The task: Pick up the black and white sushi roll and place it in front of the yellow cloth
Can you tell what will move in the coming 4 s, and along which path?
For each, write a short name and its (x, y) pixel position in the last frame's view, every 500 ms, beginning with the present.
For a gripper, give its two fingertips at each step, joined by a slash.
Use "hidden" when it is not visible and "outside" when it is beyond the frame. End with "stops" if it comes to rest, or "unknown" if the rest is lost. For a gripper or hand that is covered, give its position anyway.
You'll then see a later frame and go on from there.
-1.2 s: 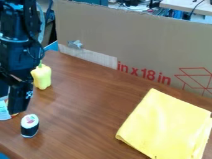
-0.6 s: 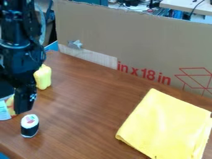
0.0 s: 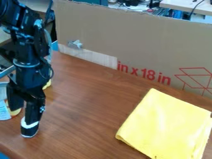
black and white sushi roll: (30, 126) (32, 126) (43, 125) (54, 124) (61, 123) hidden hidden hidden hidden
black robot gripper: (30, 124)/(14, 110) (33, 135)/(19, 119) (44, 135)/(32, 121) (55, 136)/(45, 122) (62, 136)/(53, 123) outside outside outside (67, 140)/(46, 121)

